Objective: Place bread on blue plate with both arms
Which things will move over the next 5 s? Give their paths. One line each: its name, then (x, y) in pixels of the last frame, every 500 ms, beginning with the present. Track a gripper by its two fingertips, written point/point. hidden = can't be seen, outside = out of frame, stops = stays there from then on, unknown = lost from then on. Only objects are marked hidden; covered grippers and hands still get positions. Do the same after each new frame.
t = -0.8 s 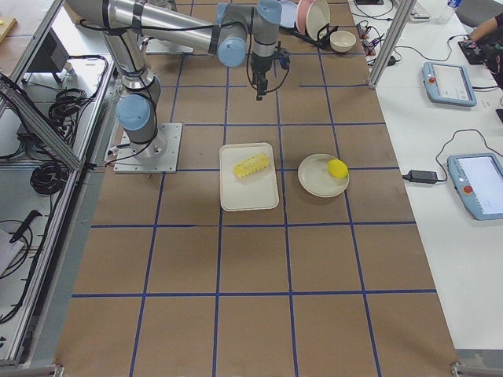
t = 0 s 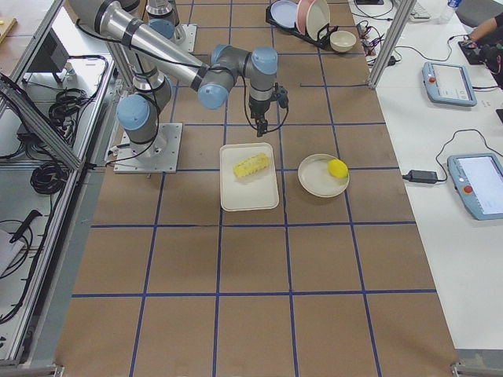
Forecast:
yellow ridged bread: (251, 165) (251, 165) (251, 165) (251, 165) (251, 153) (251, 139) (251, 126) (252, 115) (256, 102) (259, 89) (259, 89)
blue plate: (285, 14) (285, 14) (285, 14) (285, 14) (285, 14) (284, 14) (284, 13) (284, 5) (284, 6) (283, 12) (284, 31)
right gripper: (259, 137)/(262, 132) (261, 147)/(262, 142) (262, 157)/(262, 152) (264, 167)/(262, 162) (264, 155)/(262, 150) (264, 141)/(262, 136) (263, 127)/(262, 122) (264, 116)/(264, 111) (266, 103)/(267, 98) (269, 90)/(270, 85) (267, 90)/(268, 85)

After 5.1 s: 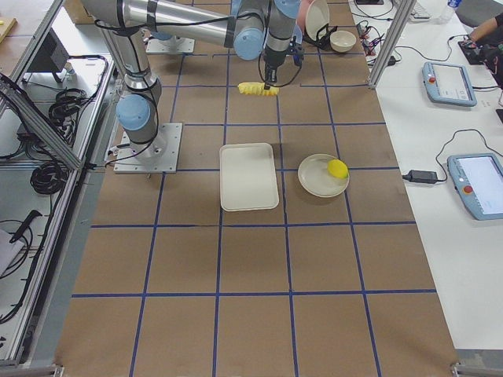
yellow ridged bread: (259, 89) (262, 88) (265, 86) (269, 84) (273, 80) (276, 77) (278, 80) (280, 82) stops
blue plate: (284, 34) (282, 52) (281, 71) (281, 81) stops
right gripper: (267, 90)/(268, 85) (271, 88)/(271, 84) (275, 87)/(275, 82) (278, 84)/(278, 80) (281, 80)/(281, 76) (285, 77)/(284, 73) (289, 79)/(289, 75) (294, 81)/(293, 76) (296, 84)/(296, 78) (286, 94)/(286, 89) (271, 99)/(270, 94)
left gripper: outside outside outside (281, 65)/(281, 62) (281, 59)/(281, 55) (280, 52)/(280, 48) (278, 47)/(278, 43) (276, 41)/(276, 37) (274, 36)/(274, 32) outside outside

